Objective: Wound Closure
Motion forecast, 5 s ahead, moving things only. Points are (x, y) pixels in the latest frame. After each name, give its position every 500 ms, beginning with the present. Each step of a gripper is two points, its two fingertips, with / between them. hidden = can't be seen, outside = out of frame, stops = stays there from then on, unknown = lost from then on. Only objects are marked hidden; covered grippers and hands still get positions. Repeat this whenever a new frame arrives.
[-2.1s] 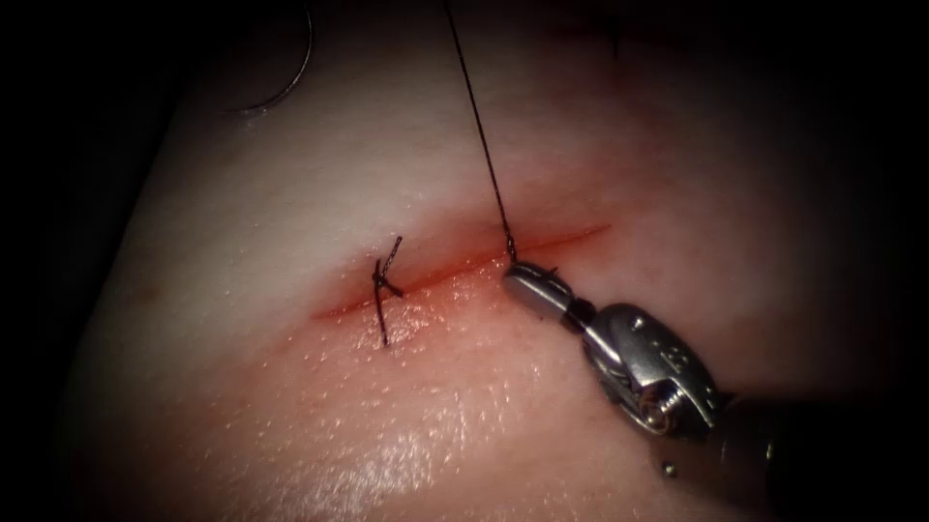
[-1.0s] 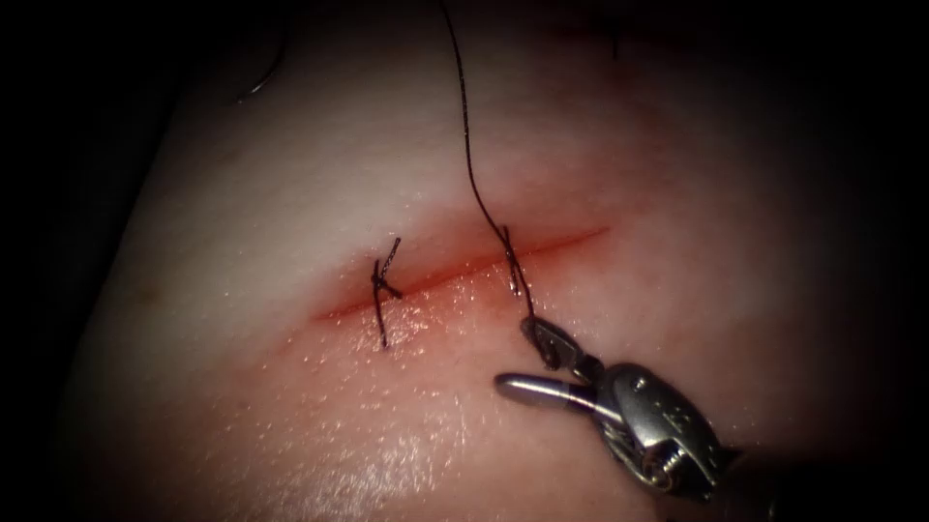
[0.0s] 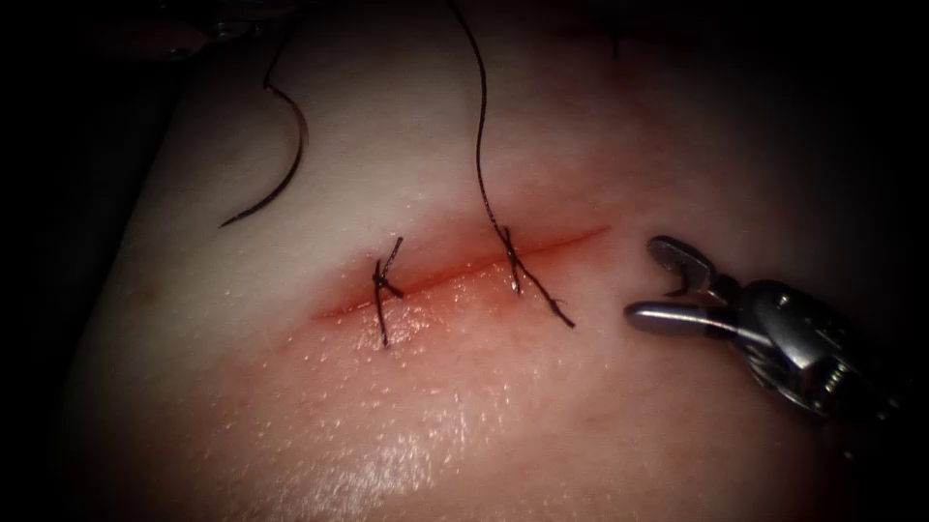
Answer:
curved suture needle: (279, 160) (306, 230) (324, 274) (330, 278) (330, 278) (330, 281) (328, 283) (317, 391) (311, 455) hidden hidden
long black suture thread: (472, 152) (435, 126) (415, 111) (420, 112) (420, 112) (420, 112) (417, 106) (460, 214) (529, 363) (590, 481) (534, 470)
left gripper: outside outside (387, 0)/(391, 6) (399, 0)/(404, 10) (401, 0)/(405, 12) (404, 1)/(408, 15) (420, 0)/(424, 10) (438, 140)/(444, 159) (499, 307)/(505, 328) (552, 408)/(560, 469) (444, 381)/(462, 519)
right gripper: (652, 242)/(626, 312) (591, 214)/(560, 283) (533, 194)/(501, 265) (479, 187)/(450, 262) (456, 178)/(427, 252) (449, 171)/(417, 244) (430, 191)/(422, 203) (572, 144)/(548, 195) (719, 115)/(684, 187) (791, 116)/(759, 190) (753, 129)/(727, 209)

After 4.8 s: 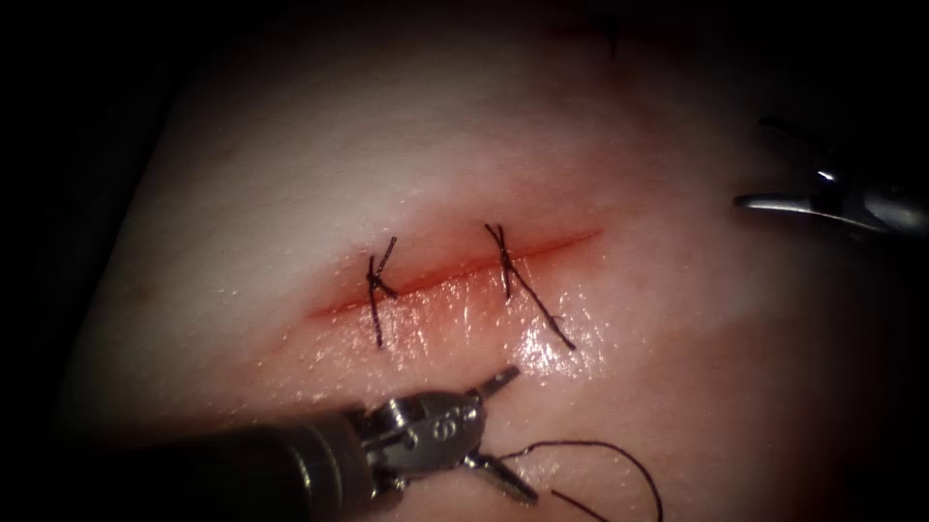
long black suture thread: (584, 467) (532, 470) (531, 470) (531, 470) (531, 470) (531, 470) (531, 470) (531, 470) (531, 470) (525, 468) (519, 466)
short black suture tail: (555, 323) (561, 314) (562, 311) (560, 311) (544, 304) (508, 286) (509, 291) (520, 301) (490, 344) (437, 396) (406, 402)
left gripper: (517, 370)/(534, 500) (521, 336)/(532, 430) (576, 308)/(582, 360) (582, 312)/(585, 341) (566, 303)/(568, 318) (515, 274)/(518, 289) (518, 283)/(521, 296) (531, 295)/(532, 309) (504, 343)/(506, 357) (451, 387)/(458, 416) (379, 365)/(396, 429)
right gripper: (762, 120)/(734, 202) (742, 157)/(720, 238) (727, 179)/(708, 260) (713, 184)/(695, 265) (652, 200)/(640, 283) (520, 232)/(523, 319) (446, 242)/(457, 325) (428, 233)/(443, 310) (499, 218)/(506, 302) (624, 190)/(614, 279) (662, 187)/(647, 274)

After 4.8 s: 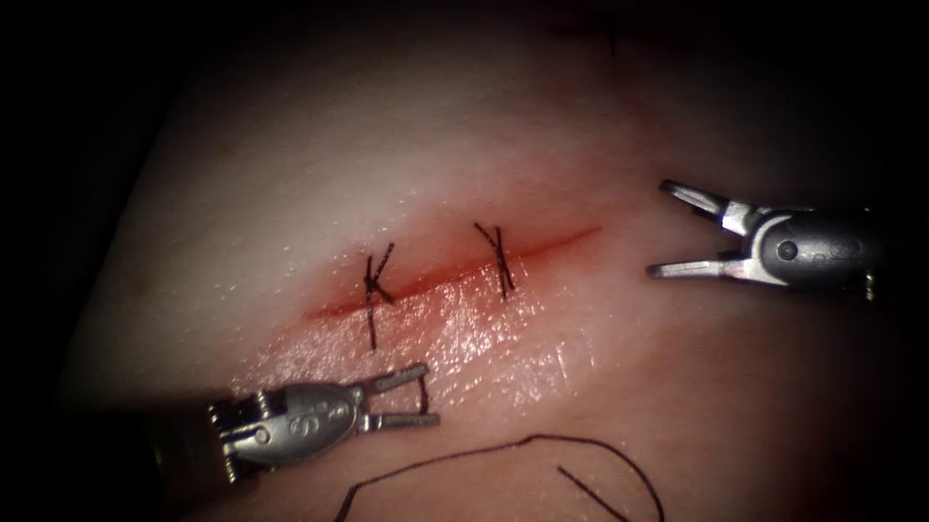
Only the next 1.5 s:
short black suture tail: (420, 397) (386, 410) (377, 413) (377, 412)
left gripper: (425, 368)/(438, 419) (309, 360)/(332, 444) (272, 285)/(297, 387) (311, 194)/(316, 274)
right gripper: (662, 184)/(647, 271) (662, 192)/(647, 278) (660, 196)/(649, 288) (659, 181)/(665, 280)

